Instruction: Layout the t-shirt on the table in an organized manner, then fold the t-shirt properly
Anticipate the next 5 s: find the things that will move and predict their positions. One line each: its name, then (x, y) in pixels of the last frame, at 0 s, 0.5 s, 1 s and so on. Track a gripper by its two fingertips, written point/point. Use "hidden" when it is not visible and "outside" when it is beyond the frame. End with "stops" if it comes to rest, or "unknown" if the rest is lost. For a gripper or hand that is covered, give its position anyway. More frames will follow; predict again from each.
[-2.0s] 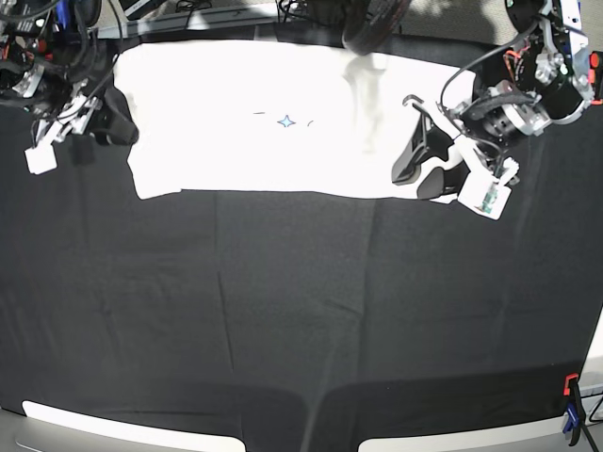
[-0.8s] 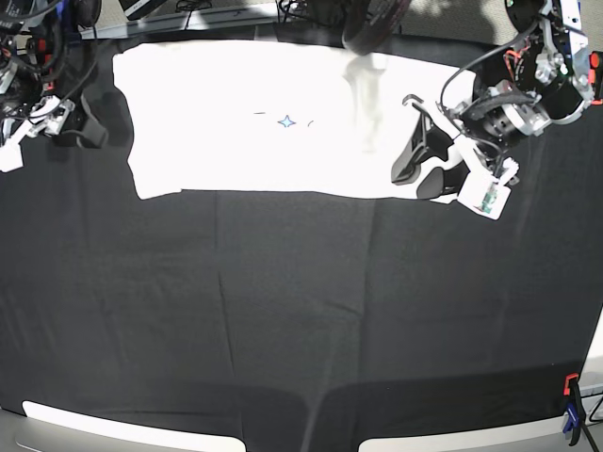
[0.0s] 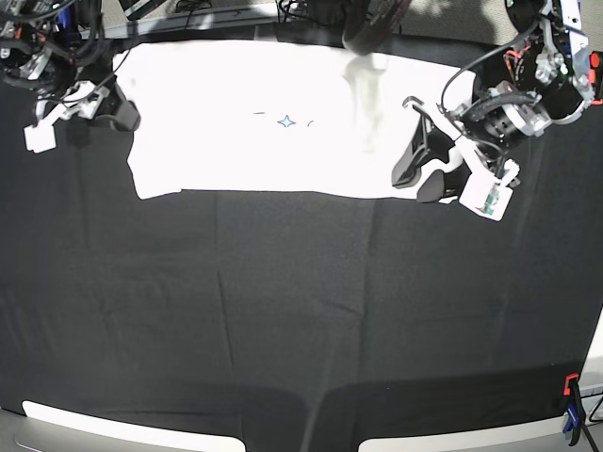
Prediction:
white t-shirt: (289, 121) (290, 121) (298, 121) (294, 129) (251, 159) (227, 177) (243, 182) (281, 186) (293, 181) (301, 173) (301, 173)
robot's left gripper: (417, 192)/(396, 180) (417, 193)/(396, 180) (417, 193)/(396, 180) (417, 193)/(396, 180) (417, 193)/(396, 180) (417, 193)/(396, 180) (421, 194)/(400, 184) (421, 194)/(400, 184) (421, 194)/(400, 184) (421, 194)/(400, 183) (331, 140)/(314, 120)
robot's right gripper: (125, 131)/(101, 127) (174, 124)/(150, 123) (203, 136)/(176, 139) (192, 141)/(190, 141) (91, 211)/(89, 211) (90, 217)/(88, 217) (135, 230)/(132, 230) (273, 219)/(270, 221) (338, 214)/(318, 223) (333, 269)/(309, 281) (130, 273)/(104, 274)

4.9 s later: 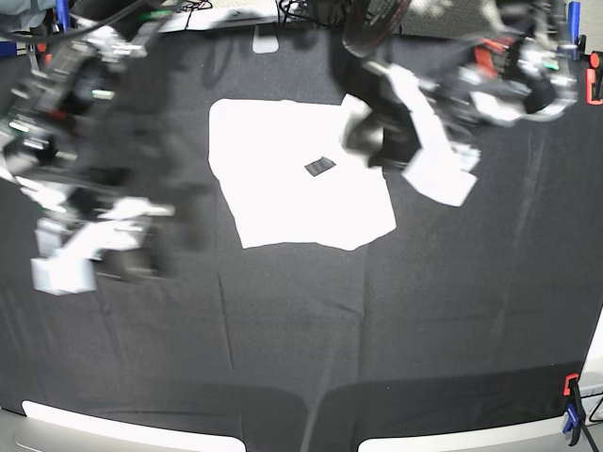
white t-shirt: (301, 173) (301, 173) (301, 173) (301, 173) (301, 173) (301, 173) (302, 173) (304, 173) (309, 171) (315, 170) (314, 166)
robot's left gripper: (357, 152)/(339, 134) (293, 138)/(271, 121) (284, 144)/(260, 130) (277, 128)/(255, 115) (282, 124)/(260, 112) (276, 142)/(264, 135) (306, 128)/(305, 127) (324, 134)/(323, 133) (381, 128)/(379, 127) (419, 138)/(397, 126) (442, 118)/(417, 107)
robot's right gripper: (156, 275)/(129, 278) (68, 247)/(43, 247) (69, 247)/(44, 247) (69, 247)/(44, 247) (69, 247)/(44, 247) (69, 247)/(44, 247) (69, 247)/(44, 247) (71, 250)/(46, 250) (83, 256)/(58, 257) (129, 257)/(103, 263) (113, 195)/(87, 203)

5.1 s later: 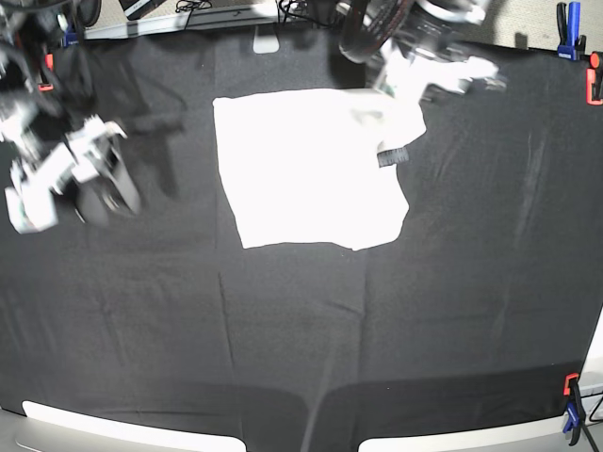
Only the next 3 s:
white t-shirt: (314, 166) (314, 166) (323, 182) (331, 195) (337, 207) (333, 203) (333, 202)
robot's left gripper: (401, 103)/(376, 90) (336, 105)/(314, 94) (361, 140)/(342, 129) (422, 193)/(405, 181) (455, 254)/(436, 242) (478, 194)/(454, 184) (482, 33)/(461, 19)
robot's right gripper: (126, 214)/(100, 223) (240, 275)/(218, 284) (261, 238)/(239, 246) (281, 162)/(260, 172) (277, 185)/(252, 200) (176, 99)/(147, 112) outside

